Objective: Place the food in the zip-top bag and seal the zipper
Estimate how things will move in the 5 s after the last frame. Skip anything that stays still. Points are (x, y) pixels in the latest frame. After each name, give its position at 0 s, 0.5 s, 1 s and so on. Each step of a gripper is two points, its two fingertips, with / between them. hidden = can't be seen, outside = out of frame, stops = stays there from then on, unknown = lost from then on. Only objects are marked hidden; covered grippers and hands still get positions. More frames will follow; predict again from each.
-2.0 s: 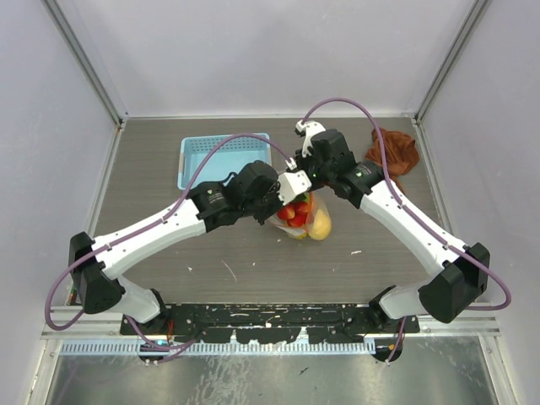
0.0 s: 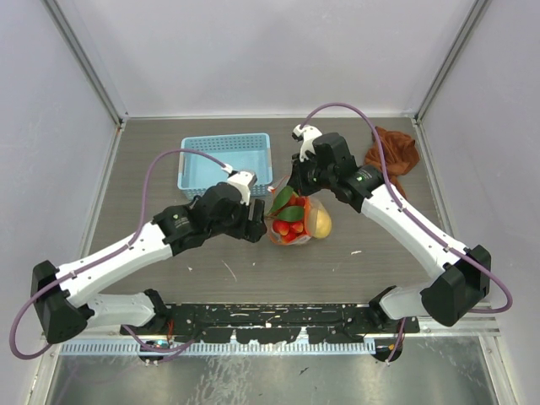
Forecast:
robot's left gripper: (244, 221)/(266, 229) (260, 225)/(275, 226) (266, 229)/(272, 229) (269, 224)/(270, 225) (266, 221)/(268, 221) (267, 221)/(269, 221) (267, 221)/(269, 221) (267, 223)/(269, 224) (266, 223)/(270, 224) (259, 220)/(271, 222) (259, 218)/(266, 219)
robot's right gripper: (288, 185)/(289, 185) (290, 186)/(290, 185) (290, 186)/(291, 186) (294, 184)/(296, 183) (298, 184)/(308, 179) (276, 208)/(282, 194) (273, 216)/(279, 201) (271, 218)/(277, 203) (271, 213)/(272, 211) (274, 211)/(274, 210) (280, 208)/(280, 207)

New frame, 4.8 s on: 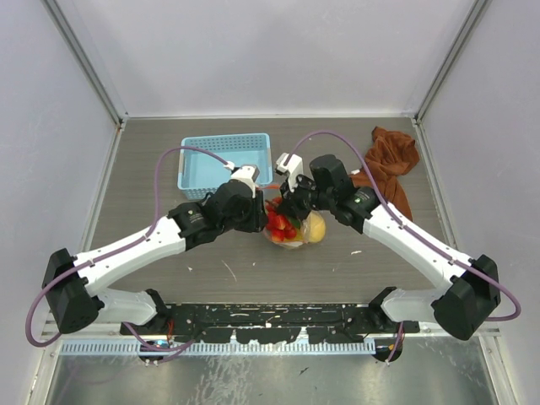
clear zip-top bag with orange zipper: (293, 219) (294, 219) (294, 219) (294, 219) (292, 219) (291, 218) (290, 217) (287, 216) (283, 218) (282, 218) (281, 222)
yellow fruit: (314, 227) (315, 228) (316, 228) (314, 230) (310, 231) (309, 232) (308, 233) (306, 235) (302, 239) stops
robot's left gripper: (258, 218)/(267, 219) (263, 218)/(264, 218) (267, 216)/(268, 216) (271, 218)/(272, 218) (272, 216)/(273, 216) (271, 215)/(272, 215) (270, 214)/(271, 214) (263, 214)/(264, 214) stops
robot's right gripper: (278, 209)/(278, 208) (282, 206)/(283, 205) (286, 209)/(287, 208) (284, 208)/(286, 207) (277, 204)/(286, 199) (282, 195)/(296, 188) (301, 211)/(310, 207) (306, 206)/(306, 206) (300, 212)/(306, 208) (284, 222)/(294, 211) (267, 240)/(274, 229)

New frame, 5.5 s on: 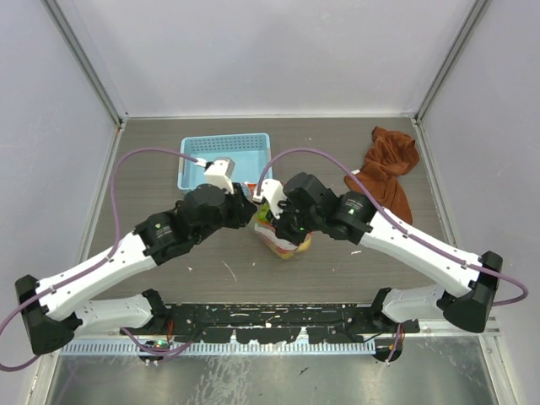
clear zip-top bag with orange zipper: (281, 225) (285, 234) (286, 237) (287, 240) (286, 240) (286, 240) (285, 239) (280, 237) (268, 235) (262, 237) (256, 241)
red fruit bunch with green leaves: (284, 231) (290, 243) (290, 246) (290, 246) (291, 246) (291, 245) (292, 244) (288, 242) (278, 237) (271, 238) (265, 241)
yellow fruit: (300, 240) (303, 248) (303, 251) (301, 252) (300, 253) (299, 253) (298, 253) (292, 252) (281, 251) (269, 255) (260, 258)
green grapes: (266, 215) (269, 229) (268, 234) (267, 238) (267, 239) (267, 240) (268, 240) (263, 240) (251, 239) (241, 242) (233, 245)
robot's left gripper: (248, 205)/(255, 205) (232, 203)/(250, 208) (246, 197)/(259, 207) (254, 203)/(259, 213) (254, 209)/(257, 218) (251, 213)/(257, 228) (253, 217)/(256, 224) (253, 221)/(253, 222) (245, 218)/(246, 219) (236, 219)/(237, 221) (231, 223)/(233, 225)
robot's right gripper: (278, 235)/(278, 235) (290, 240)/(290, 239) (291, 245)/(292, 245) (293, 248)/(293, 248) (297, 246)/(297, 246) (298, 245)/(298, 245) (297, 244)/(297, 244) (305, 241)/(305, 241) (287, 246)/(296, 220) (254, 230)/(263, 195) (238, 230)/(242, 196)

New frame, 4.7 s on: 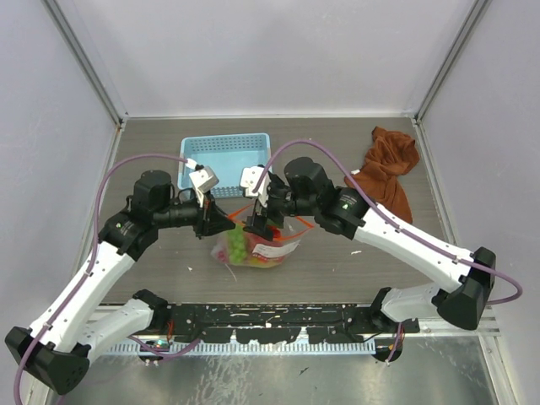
clear zip-top bag with orange zipper: (260, 240) (253, 242) (246, 242) (257, 246) (263, 248) (266, 249) (267, 248) (267, 248) (267, 249) (271, 252) (273, 252)
red fruit bunch with green leaves: (268, 240) (263, 241) (257, 240) (269, 245) (274, 247) (275, 248) (275, 248) (275, 248) (274, 251) stops
green grapes: (236, 244) (231, 246) (229, 245) (240, 247) (245, 247) (244, 247) (244, 246) (244, 246) (244, 245) (246, 246) (247, 248)
robot's left gripper: (233, 221)/(234, 223) (231, 222)/(232, 224) (230, 221)/(232, 223) (233, 215)/(240, 229) (242, 215)/(246, 222) (245, 221)/(245, 222) (244, 222)/(245, 223) (244, 223)/(244, 224) (242, 221)/(243, 221) (243, 216)/(246, 225) (250, 219)/(251, 233)
robot's right gripper: (244, 228)/(250, 194) (237, 231)/(239, 201) (240, 222)/(240, 222) (255, 225)/(255, 225) (257, 228)/(257, 227) (252, 229)/(254, 218) (240, 224)/(241, 213) (239, 220)/(239, 218) (247, 219)/(247, 217) (254, 222)/(255, 220) (254, 226)/(254, 223)

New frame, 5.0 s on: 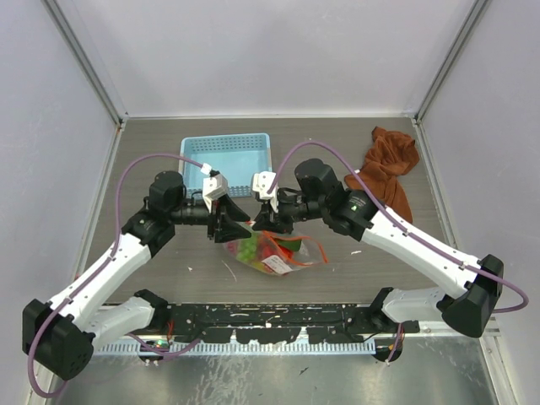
clear zip-top bag with orange zipper: (273, 252) (271, 251) (269, 251) (269, 246) (275, 241) (280, 240) (281, 240) (280, 240) (276, 236) (273, 231) (270, 225)
red fruit bunch with green leaves: (278, 253) (277, 252) (276, 251) (275, 246) (283, 241) (287, 241) (288, 242) (287, 241) (285, 236) (283, 232) (282, 227)
yellow fruit: (263, 264) (264, 264) (264, 263) (266, 260) (278, 257) (285, 256) (285, 256) (285, 255) (285, 252) (284, 248) (282, 243)
green grapes: (247, 248) (248, 249) (247, 248) (248, 243) (254, 241) (258, 241) (259, 242) (258, 241) (256, 238) (253, 233) (251, 227)
robot's left gripper: (250, 220)/(251, 233) (257, 230)/(257, 232) (254, 227)/(254, 228) (250, 219)/(250, 220) (243, 219)/(244, 220) (241, 208)/(248, 228) (256, 213)/(259, 230) (258, 222)/(258, 223) (247, 215)/(248, 216) (236, 208)/(237, 209) (229, 205)/(229, 206)
robot's right gripper: (253, 226)/(254, 223) (252, 227)/(252, 224) (255, 225)/(255, 223) (268, 225)/(268, 223) (282, 223)/(282, 221) (280, 225)/(281, 222) (278, 225)/(279, 223) (278, 224)/(279, 222) (288, 218)/(289, 216) (299, 213)/(300, 211) (313, 208)/(315, 206)

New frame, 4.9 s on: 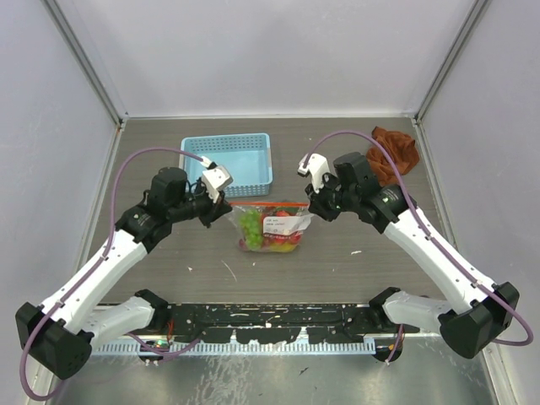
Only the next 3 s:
clear zip-top bag with orange zipper: (270, 226) (271, 220) (272, 213) (272, 209) (270, 216) stops
red fruit bunch with green leaves: (282, 228) (282, 221) (282, 214) stops
yellow fruit: (283, 244) (281, 235) (280, 226) (278, 219) hidden hidden hidden
green grapes: (251, 228) (252, 222) (252, 216) (253, 214) (251, 221) stops
robot's left gripper: (229, 206)/(230, 207) (225, 203)/(226, 204) (232, 185)/(233, 186) (229, 205)/(230, 206) (213, 211)/(227, 221) (172, 194)/(203, 202) (130, 200)/(165, 195)
robot's right gripper: (312, 208)/(313, 207) (320, 204)/(322, 203) (319, 185)/(321, 184) (319, 208)/(321, 207) (316, 222)/(328, 214) (337, 201)/(370, 195) (387, 192)/(422, 203)

